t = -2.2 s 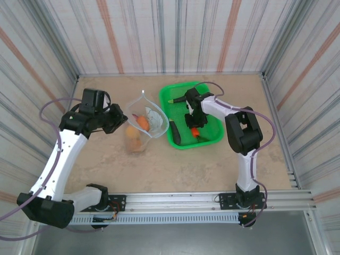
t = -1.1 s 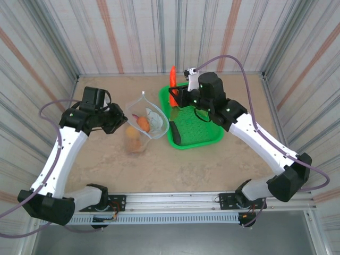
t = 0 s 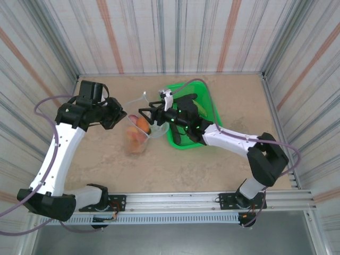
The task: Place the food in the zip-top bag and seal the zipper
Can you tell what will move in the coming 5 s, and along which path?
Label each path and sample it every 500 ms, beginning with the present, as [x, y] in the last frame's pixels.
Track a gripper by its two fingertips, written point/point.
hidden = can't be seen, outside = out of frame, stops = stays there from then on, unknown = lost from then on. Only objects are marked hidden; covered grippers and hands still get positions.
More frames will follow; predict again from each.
dark purple eggplant: [175, 132] [175, 132] [175, 132] [173, 132] [173, 132] [173, 132] [175, 131] [178, 130] [179, 113] [164, 98] [145, 119]
robot's right gripper: [140, 110]/[150, 104] [183, 95]/[193, 97] [172, 128]/[181, 130] [168, 127]/[176, 129] [166, 117]/[172, 119] [170, 119]/[177, 120] [170, 128]/[177, 128] [175, 125]/[179, 125] [178, 104]/[182, 105] [155, 91]/[159, 90] [143, 113]/[146, 111]

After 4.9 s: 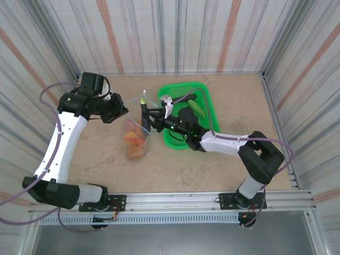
dark purple eggplant: [145, 116] [146, 130] [145, 132] stops
light green cucumber: [197, 108] [197, 108] hidden [197, 108] [197, 108] [197, 108] [195, 110] [182, 94] [155, 107] [138, 120] [138, 131]
robot's right gripper: [143, 113]/[146, 111] [140, 116]/[147, 111] [151, 100]/[157, 98] [189, 97]/[198, 99] [185, 104]/[197, 102] [188, 109]/[198, 107] [190, 109]/[195, 108] [177, 89]/[182, 88] [143, 99]/[146, 96] [132, 120]/[137, 114] [136, 114]/[142, 110]

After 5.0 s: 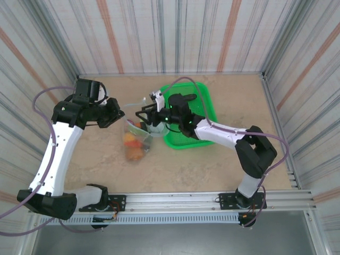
dark purple eggplant: [182, 99] [182, 99] [182, 99] [182, 99] [182, 103] [182, 106] [181, 104] [177, 95] [150, 100] [138, 118] [136, 133]
robot's right gripper: [137, 114]/[142, 109] [164, 91]/[171, 89] [182, 96]/[192, 95] [177, 97]/[188, 94] [176, 103]/[187, 99] [179, 109]/[188, 105] [180, 113]/[184, 109] [179, 98]/[183, 96] [149, 106]/[153, 103] [134, 115]/[139, 112] [139, 117]/[147, 113]

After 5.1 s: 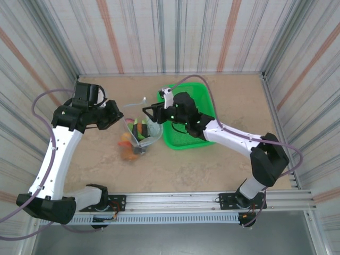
clear zip-top bag: [139, 131] [139, 133] [139, 133] [139, 133] [140, 132] [141, 132] [146, 133] [155, 134] [158, 134] [161, 135] [162, 136]
orange toy carrot: [129, 143] [129, 144] [128, 145] [128, 146] [128, 146] [128, 146] [136, 146] [152, 147] [157, 148] [162, 149] [164, 150]
dark purple eggplant: [144, 137] [143, 137] [142, 137] [142, 137] [143, 138] [143, 138] [147, 137] [159, 136] [163, 138] [166, 139] [167, 141]
dark purple eggplant: [136, 137] [135, 138] [134, 138] [134, 138] [135, 138] [135, 138] [141, 137] [154, 134] [157, 134] [159, 135] [161, 136]
light green cucumber: [136, 132] [135, 133] [134, 133] [134, 133] [134, 133] [136, 134] [140, 135] [151, 137] [152, 138] stops
green plastic basket: [189, 115] [189, 115] [189, 115] [186, 103] [183, 92] stops
robot's left gripper: [122, 115]/[122, 115] [120, 116]/[120, 116] [118, 118]/[118, 117] [120, 117]/[120, 117] [122, 118]/[122, 118] [125, 118]/[125, 118] [128, 118]/[128, 118] [144, 123]/[153, 119] [125, 106]/[139, 109] [132, 101]/[146, 110] [149, 106]/[153, 116]
robot's right gripper: [143, 110]/[151, 107] [174, 116]/[181, 115] [181, 152]/[186, 150] [181, 150]/[191, 147] [172, 118]/[183, 117] [144, 115]/[153, 112] [148, 108]/[149, 107] [148, 100]/[148, 100] [152, 96]/[152, 96] [156, 104]/[156, 104] [155, 117]/[155, 117]

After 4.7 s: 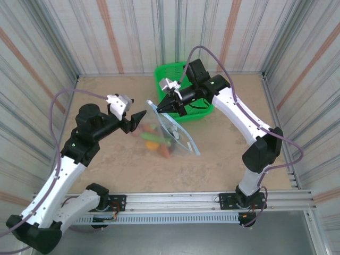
orange toy carrot: [164, 149] [164, 151] [165, 152] [165, 154] [167, 148] [169, 142] [171, 137] stops
dark purple eggplant: [167, 140] [167, 142] [167, 144] [167, 146] [166, 141] [165, 137] [163, 133] stops
dark purple eggplant: [160, 135] [161, 137] [161, 138] [161, 140] [159, 138] [157, 136] [155, 134] stops
robot's left gripper: [134, 101]/[145, 112] [153, 108]/[155, 114] [151, 109]/[154, 119] [153, 114]/[153, 114] [151, 111]/[151, 111] [155, 112]/[155, 112] [154, 120]/[154, 120] [154, 122]/[154, 122] [154, 122]/[154, 123] [155, 122]/[155, 122] [153, 123]/[153, 123]
robot's right gripper: [155, 112]/[155, 112] [156, 116]/[156, 116] [159, 115]/[159, 115] [159, 115]/[159, 115] [163, 108]/[164, 100] [170, 99]/[173, 91] [158, 118]/[159, 110] [155, 121]/[155, 116] [155, 121]/[154, 120] stops

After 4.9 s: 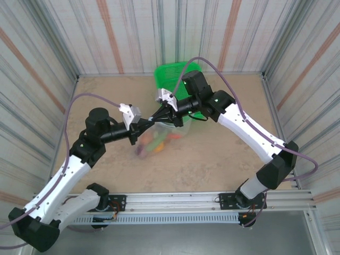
clear zip-top bag: [160, 135] [157, 137] [153, 138] [150, 138] [146, 142] [142, 143] [140, 140] [141, 136] stops
orange toy carrot: [171, 136] [167, 142] [164, 146] [162, 144] [159, 147] [153, 146] [147, 140] stops
dark purple eggplant: [162, 134] [161, 137] [159, 139] [157, 136] [154, 139] [149, 140] [147, 137] [149, 134] stops
dark purple eggplant: [154, 135] [153, 136] [151, 137] [148, 136] [144, 139] [140, 142] [138, 142] [139, 137] stops
light green cucumber: [155, 142] [152, 145] [148, 148] [146, 147] [143, 151] [137, 153] [132, 152] [131, 147] stops
robot's left gripper: [153, 122]/[153, 122] [148, 124]/[148, 124] [130, 118]/[131, 118] [121, 119]/[121, 119] [120, 123]/[120, 123] [108, 134]/[108, 134] [104, 127]/[104, 127] [110, 127]/[111, 125] [105, 124]/[122, 116] [98, 115]/[117, 112] [101, 119]/[118, 119]
robot's right gripper: [153, 120]/[153, 118] [157, 122]/[157, 121] [169, 122]/[169, 121] [183, 122]/[184, 121] [186, 125]/[186, 124] [176, 127]/[177, 126] [175, 111]/[183, 103] [192, 108]/[202, 102] [201, 106]/[221, 100] [218, 112]/[238, 109] [228, 122]/[246, 124]

